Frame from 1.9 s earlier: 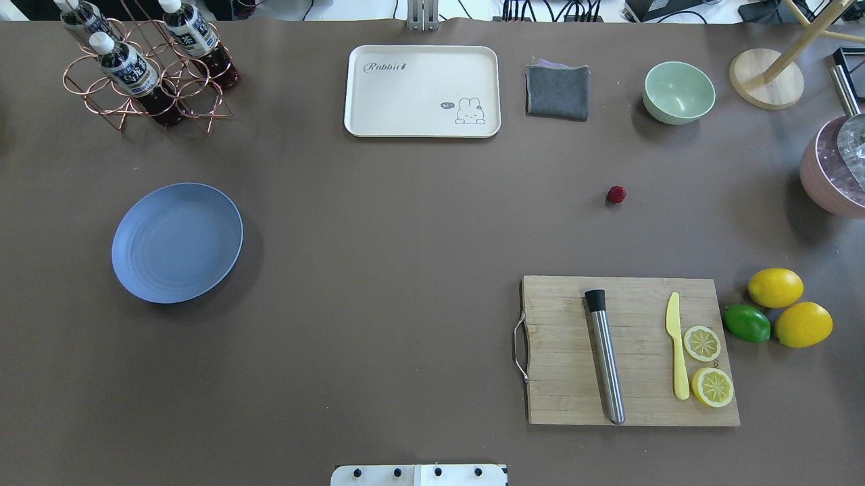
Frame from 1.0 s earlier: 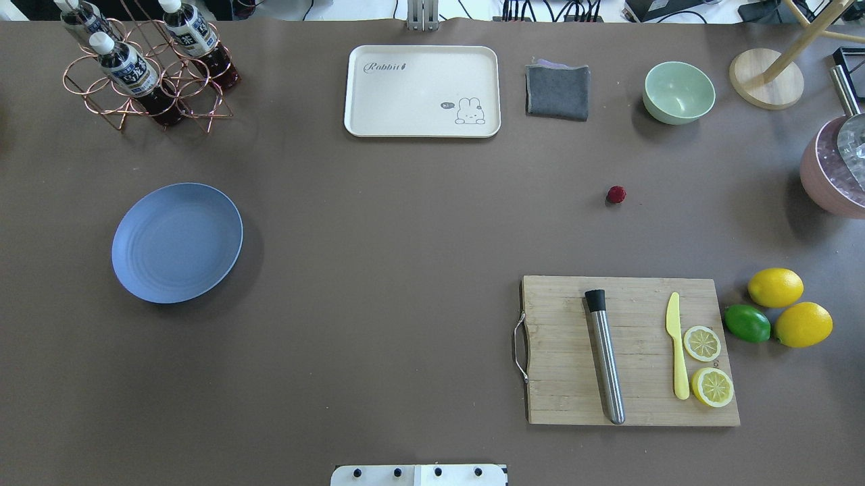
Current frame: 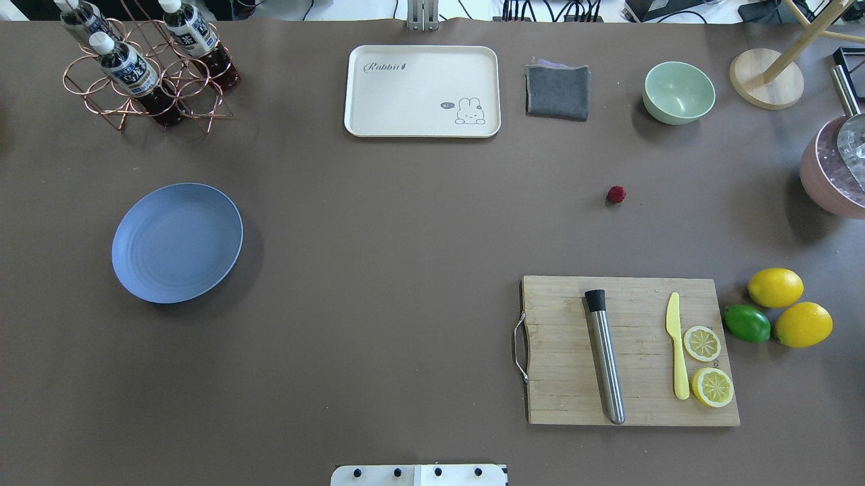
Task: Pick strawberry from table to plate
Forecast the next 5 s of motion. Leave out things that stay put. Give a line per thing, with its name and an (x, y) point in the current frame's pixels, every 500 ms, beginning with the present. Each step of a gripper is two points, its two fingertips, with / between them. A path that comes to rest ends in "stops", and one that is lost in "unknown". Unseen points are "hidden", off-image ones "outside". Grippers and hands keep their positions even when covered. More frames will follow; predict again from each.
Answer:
robot's left gripper: outside outside outside outside outside outside outside outside outside outside outside/(12, 123)

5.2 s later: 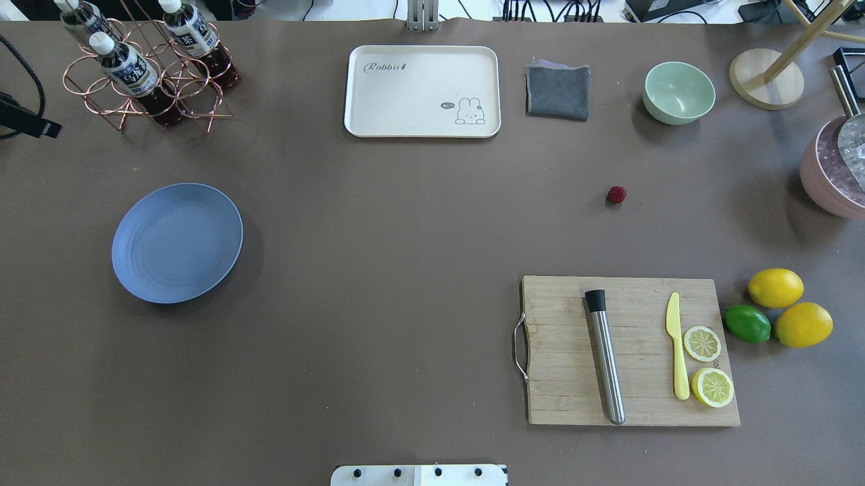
blue plate: (177, 243) (177, 243) (177, 243) (177, 243) (177, 243) (178, 244) (188, 250) (229, 227) (306, 186) (389, 222) (415, 250)
robot's left gripper: (12, 105)/(57, 132) (105, 161)/(146, 174) (100, 188)/(137, 199) (96, 200)/(134, 211) (109, 217)/(145, 228) (123, 223)/(148, 231) (143, 229)/(146, 230) (179, 204)/(181, 204) (243, 169)/(245, 169) (324, 206)/(327, 206) (353, 238)/(355, 238)
robot's right gripper: outside outside (817, 124)/(863, 126) (782, 137)/(827, 139) (775, 141)/(821, 142) (774, 142)/(821, 142) (774, 140)/(821, 141) (752, 122)/(799, 127) (692, 122)/(739, 127) (641, 146)/(688, 150) (592, 182)/(638, 183)

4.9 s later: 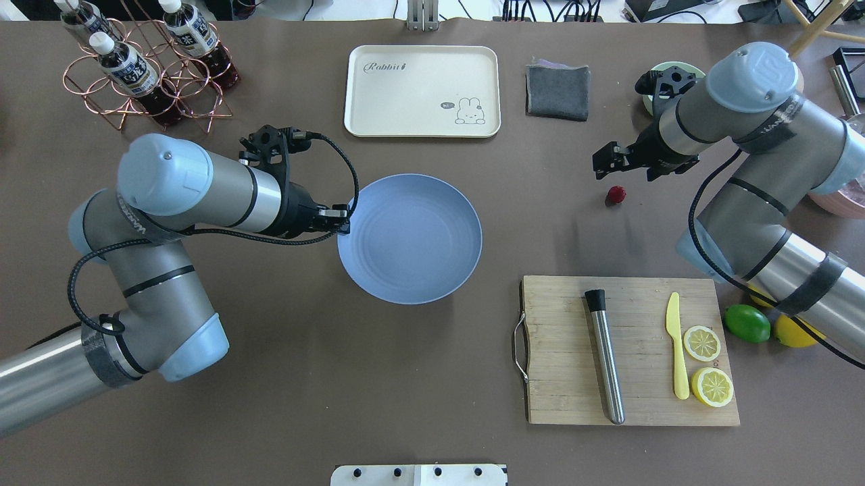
blue plate: (409, 239) (433, 287) (433, 301) stops
red strawberry: (616, 194) (616, 194) (616, 194) (616, 194) (616, 194) (619, 186) (607, 165) (568, 167) (518, 202) hidden hidden
robot's left gripper: (346, 228)/(348, 228) (372, 277)/(375, 277) (371, 288)/(373, 288) (369, 289)/(371, 289) (369, 288)/(371, 288) (362, 279)/(377, 279) (325, 242)/(370, 249) (305, 198)/(349, 214) (252, 148)/(299, 167) (131, 123)/(177, 142) (30, 120)/(76, 140)
robot's right gripper: (600, 174)/(647, 176) (584, 195)/(630, 195) (587, 198)/(633, 198) (593, 200)/(638, 199) (601, 199)/(630, 199) (609, 190)/(625, 190) (598, 162)/(614, 163) (558, 164)/(575, 165) (509, 203)/(527, 203) (458, 249)/(476, 248) (430, 292)/(448, 290)

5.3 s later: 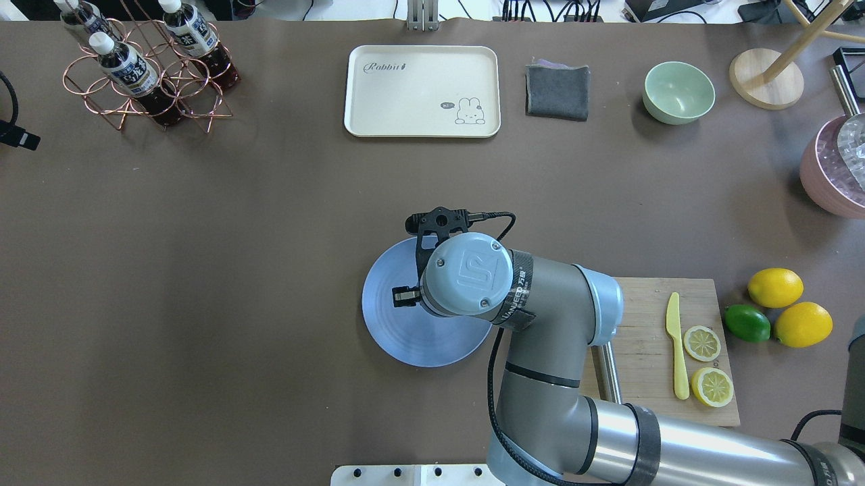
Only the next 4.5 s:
robot's left gripper: outside/(38, 144) outside/(21, 148) outside/(22, 147) outside/(22, 147) outside/(13, 144) outside outside outside outside outside
robot's right gripper: (423, 298)/(441, 296) (426, 303)/(443, 300) (424, 305)/(441, 303) (411, 303)/(448, 298) (416, 274)/(470, 270) (525, 210)/(579, 208) (705, 178)/(758, 174) outside outside outside

